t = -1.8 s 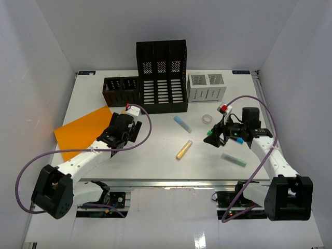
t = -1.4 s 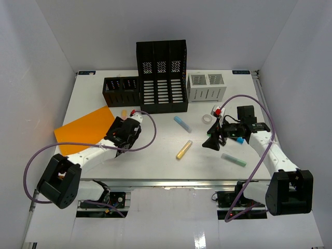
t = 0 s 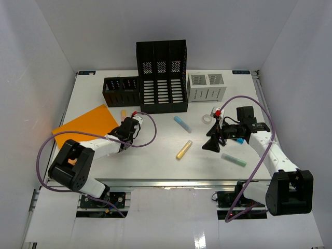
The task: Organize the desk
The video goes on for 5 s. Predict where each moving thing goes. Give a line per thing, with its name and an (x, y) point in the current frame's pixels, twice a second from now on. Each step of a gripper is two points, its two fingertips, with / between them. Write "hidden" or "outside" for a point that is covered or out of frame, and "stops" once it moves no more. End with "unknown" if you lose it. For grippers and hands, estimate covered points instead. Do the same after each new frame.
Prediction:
orange folder: (87, 135) (89, 138) (98, 133) (104, 133) (111, 133) (117, 135) (118, 137) (114, 137) (117, 135) (121, 132) (125, 126)
robot's left gripper: (117, 135)/(117, 135) (120, 127)/(120, 127) (126, 121)/(126, 121) (132, 121)/(132, 121) (136, 122)/(136, 122) (137, 127)/(137, 127) (136, 130)/(136, 130) (125, 129)/(139, 134) (125, 130)/(136, 134) (124, 125)/(131, 127) (119, 122)/(123, 123)
robot's right gripper: (202, 147)/(206, 135) (197, 152)/(199, 138) (174, 142)/(175, 125) (147, 114)/(154, 107) (153, 119)/(147, 101) (141, 129)/(131, 112) (135, 125)/(133, 122) (136, 123)/(136, 123) (138, 119)/(137, 118) (138, 116)/(138, 115) (141, 119)/(135, 100)

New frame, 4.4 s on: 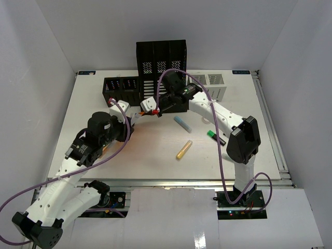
orange folder: (120, 133) (124, 127) (133, 118) (146, 91) (155, 64) (160, 59) (164, 64) (167, 66) (166, 56) (165, 59) (168, 60)
robot's left gripper: (126, 126)/(133, 129) (120, 123)/(124, 125) (121, 115)/(124, 115) (135, 92)/(137, 92) (146, 54)/(147, 54) (154, 51)/(155, 51) (154, 62)/(155, 62) (170, 67)/(170, 67) (169, 56)/(169, 56) (168, 61)/(168, 61) (168, 61)/(168, 61)
robot's right gripper: (140, 116)/(139, 116) (137, 121)/(131, 105) (178, 109)/(179, 90) (194, 131)/(197, 115) (200, 132)/(203, 115) (202, 132)/(205, 115) stops

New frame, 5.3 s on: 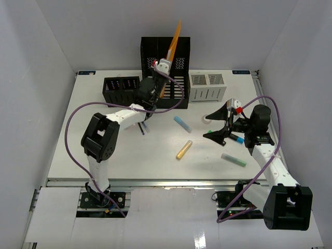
orange folder: (170, 61) (167, 63) (164, 66) stops
light blue highlighter: (183, 124) (183, 124) (183, 124) (183, 124) (183, 124) (181, 127) (190, 108) (200, 89) (203, 71) (201, 67) (198, 74)
robot's left gripper: (169, 61)/(169, 61) (165, 66)/(173, 70) (151, 68)/(167, 73) (126, 117)/(142, 120) (118, 126)/(134, 127) (117, 126)/(134, 128) (117, 126)/(134, 128) stops
robot's right gripper: (203, 134)/(205, 117) (203, 134)/(205, 117) (202, 131)/(207, 116) (178, 127)/(186, 115) (179, 132)/(187, 123) (181, 130)/(183, 128) (187, 112)/(189, 109) (201, 93)/(202, 91) (203, 73)/(205, 72) (199, 70)/(201, 69) (197, 74)/(201, 71)

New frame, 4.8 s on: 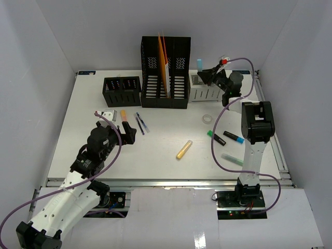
light blue highlighter: (200, 68) (196, 82) stops
orange highlighter: (124, 119) (124, 119) hidden hidden (123, 120) (121, 121) (121, 122) (150, 123) (170, 123) (177, 115) (187, 107)
robot's left gripper: (119, 128)/(135, 129) (120, 129)/(136, 130) (121, 130)/(131, 126) (118, 120)/(127, 117) (120, 119)/(124, 118) (118, 121)/(123, 119) (117, 120)/(121, 119) (150, 121)/(153, 123) (173, 121)/(175, 123) (177, 114)/(180, 116) (172, 111)/(183, 119)
robot's right gripper: (198, 72)/(201, 71) (195, 76)/(202, 72) (201, 83)/(209, 73) (201, 121)/(207, 110) (202, 123)/(208, 111) (203, 122)/(208, 111) (203, 123)/(208, 111) (183, 130)/(184, 119) (170, 117)/(178, 112) (175, 110)/(179, 108) (186, 102)/(188, 101)

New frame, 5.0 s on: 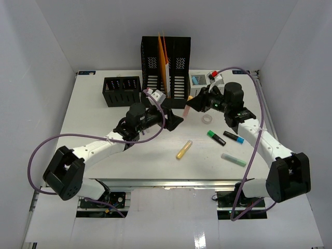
orange highlighter: (187, 107) (195, 87) (201, 75) (202, 80) stops
yellow highlighter: (184, 149) (184, 149) (184, 149) (184, 149) (184, 149) (183, 149) (180, 149) (185, 142) (190, 136) (192, 134) (197, 98)
robot's left gripper: (172, 111)/(183, 119) (158, 124)/(169, 135) (157, 129)/(168, 140) (164, 139)/(174, 146) (181, 139)/(190, 145) (184, 143)/(190, 149) (182, 147)/(186, 149) (188, 135)/(191, 138) (193, 128)/(197, 130) (194, 127)/(198, 130) (178, 120)/(193, 130)
robot's right gripper: (186, 102)/(188, 101) (199, 68)/(203, 66) (199, 67)/(202, 65) (195, 72)/(208, 66) (209, 91)/(220, 83) (207, 122)/(216, 113) (212, 123)/(222, 114) (199, 128)/(207, 124) (192, 126)/(197, 124) (192, 125)/(193, 124) (195, 92)/(197, 91)

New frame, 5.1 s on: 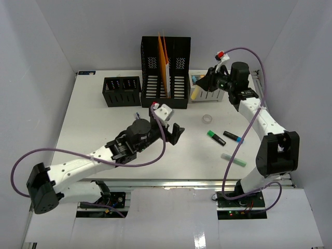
yellow highlighter: (198, 90) (198, 73) hidden hidden hidden hidden hidden hidden hidden hidden hidden
robot's left gripper: (169, 116)/(184, 128) (141, 132)/(156, 143) (140, 132)/(156, 143) (141, 132)/(156, 143) (141, 132)/(156, 142) (142, 132)/(157, 144) stops
robot's right gripper: (196, 82)/(198, 81) (201, 63)/(203, 62) (200, 70)/(202, 69) (193, 76)/(205, 70) (193, 109)/(200, 95) (209, 139)/(216, 127) (209, 137)/(216, 127) (209, 137)/(216, 127) (220, 154)/(223, 141) (228, 164)/(231, 153) (228, 160)/(229, 157)

